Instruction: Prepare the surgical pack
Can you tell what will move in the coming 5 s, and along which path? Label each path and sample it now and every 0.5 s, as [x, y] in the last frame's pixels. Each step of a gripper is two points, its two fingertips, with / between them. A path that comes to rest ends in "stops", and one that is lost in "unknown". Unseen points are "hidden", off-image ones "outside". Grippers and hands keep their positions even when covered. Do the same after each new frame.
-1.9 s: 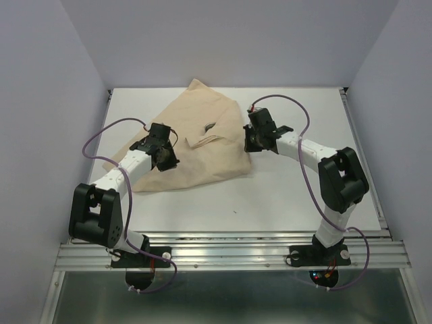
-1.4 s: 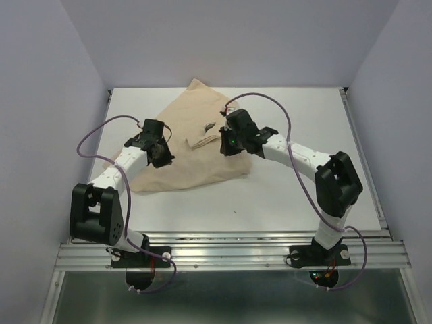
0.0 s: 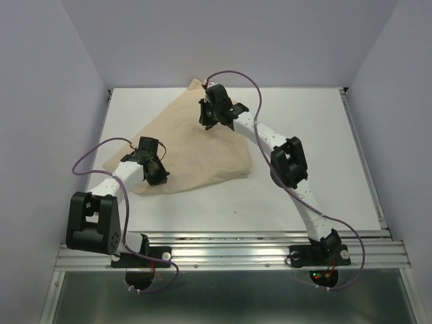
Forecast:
beige cloth drape: [187, 144] [187, 144] [187, 144] [187, 144] [187, 144] [187, 144] [188, 144] [191, 146] [204, 159] [214, 170] [214, 170]
metal instrument tray: hidden [221, 146] [221, 146] [221, 146] [221, 146] [221, 146] [221, 146] [221, 146] hidden hidden [248, 178]
left gripper: [167, 180]/[169, 174] [161, 181]/[165, 174] [159, 181]/[162, 174] [157, 189]/[161, 182] [157, 171]/[160, 165] [186, 160]/[189, 153] [197, 159]/[201, 152] [205, 163]/[209, 157] [217, 178]/[221, 173] [222, 186]/[227, 183] [198, 183]/[202, 179]
right gripper: [201, 124]/[206, 129] [219, 134]/[223, 137] [240, 163]/[242, 166] [243, 163]/[246, 165] [247, 154]/[250, 157] [253, 144]/[255, 146] [249, 146]/[252, 148] [248, 153]/[250, 156] [261, 170]/[263, 172] [272, 178]/[275, 180] [264, 162]/[266, 164]

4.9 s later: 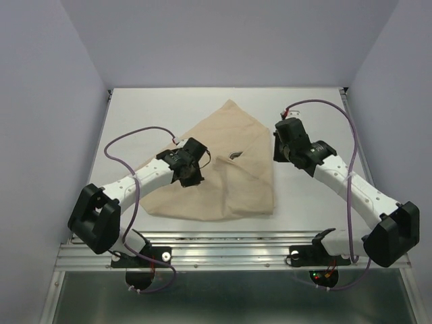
left gripper: [199, 183]/[204, 180] [191, 185]/[194, 179] [192, 185]/[195, 179] [184, 177]/[187, 172] [176, 170]/[179, 164] [175, 170]/[178, 164] [177, 173]/[179, 166] [184, 177]/[187, 171] [199, 182]/[202, 178] [211, 185]/[214, 183] [211, 179]/[213, 177]
right gripper: [273, 159]/[276, 161] [224, 173]/[226, 175] [213, 162]/[216, 165] [223, 135]/[229, 137] [232, 107]/[243, 108] [227, 113]/[238, 113] [229, 116]/[237, 116] [233, 113]/[237, 114] [234, 107]/[238, 110] [234, 104]/[238, 109] [233, 114]/[239, 119]

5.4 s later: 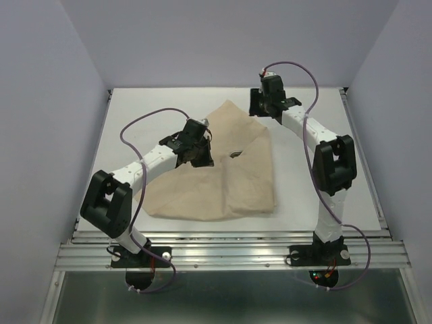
beige cloth drape: [214, 170] [214, 170] [214, 170] [214, 170] [214, 170] [214, 170] [214, 170] [213, 168] [211, 169] [207, 176] [205, 182]
left gripper: [211, 166]/[214, 164] [211, 167]/[213, 164] [211, 168]/[213, 164] [210, 167]/[213, 163] [209, 165]/[212, 161] [197, 160]/[200, 156] [190, 161]/[193, 156] [187, 162]/[190, 157] [183, 157]/[186, 154] stops
right gripper: [250, 115]/[257, 116] [263, 140]/[265, 142] [264, 139]/[267, 141] [263, 135]/[266, 137] [261, 131]/[264, 133] [239, 104]/[250, 106] [229, 111]/[237, 113] [227, 108]/[231, 111] [228, 110]/[232, 114] [232, 136]/[236, 143] [236, 162]/[240, 168]

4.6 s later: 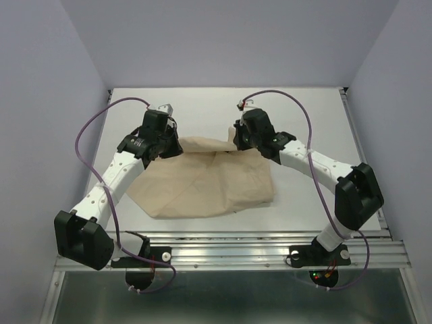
left gripper: [180, 155]/[183, 152] [182, 158]/[184, 155] [186, 161]/[195, 157] [188, 163]/[205, 157] [204, 187]/[223, 179] [218, 203]/[237, 193] [228, 192]/[234, 189] [228, 189]/[231, 187] [225, 189]/[228, 187] [221, 186]/[224, 183] [217, 187]/[220, 185]
right gripper: [234, 142]/[238, 149] [237, 167]/[240, 173] [234, 172]/[241, 179] [237, 188]/[246, 194] [250, 184]/[260, 187] [260, 169]/[272, 171] [263, 151]/[277, 155] [261, 141]/[275, 147] [259, 139]/[270, 144] [260, 140]/[265, 143] [263, 152]/[266, 154]

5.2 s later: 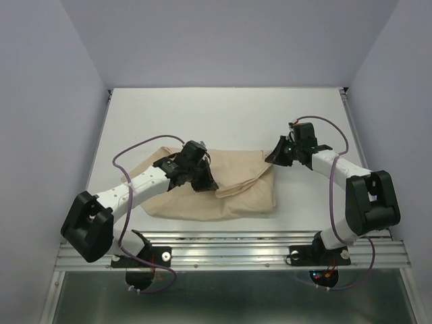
left gripper: [215, 190]/[219, 188] [212, 200]/[215, 198] [211, 198]/[213, 196] [210, 195]/[212, 193] [208, 192]/[210, 190] [207, 201]/[210, 199] [207, 204]/[210, 202] [207, 205]/[210, 203] [207, 205]/[210, 203] [197, 207]/[209, 203] [196, 197]/[207, 193]
right gripper: [265, 160]/[267, 162] [263, 164]/[272, 169] [267, 161]/[279, 166] [268, 164]/[271, 166] [270, 161]/[273, 163] [273, 161]/[278, 163] [258, 185]/[262, 187] [254, 198]/[257, 200] [251, 188]/[255, 190] [242, 172]/[246, 174] [231, 180]/[234, 182]

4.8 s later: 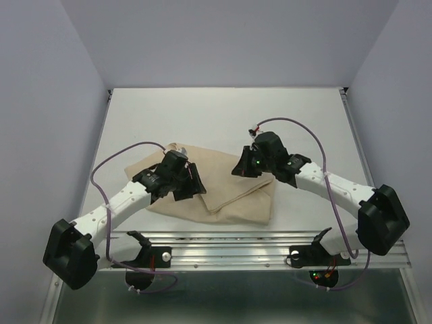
beige cloth drape: [203, 185] [203, 185] [206, 183] [211, 180] [216, 176] [219, 176] stops
left gripper: [192, 198]/[206, 193] [201, 195]/[207, 193] [203, 192]/[206, 190] [199, 187]/[202, 185] [195, 183]/[198, 181] [204, 169]/[206, 167] [233, 176]/[236, 174] [237, 166]/[240, 164] [238, 160]/[241, 157] [238, 154]/[241, 149] [238, 147]/[241, 142]
right gripper: [232, 173]/[235, 175] [230, 188]/[234, 190] [230, 196]/[233, 198] [230, 200]/[233, 202] [230, 203]/[233, 205] [228, 175]/[231, 179] [248, 162]/[250, 165] [252, 159]/[255, 163] [254, 160]/[257, 163] [256, 160]/[259, 164] [257, 163]/[259, 167]

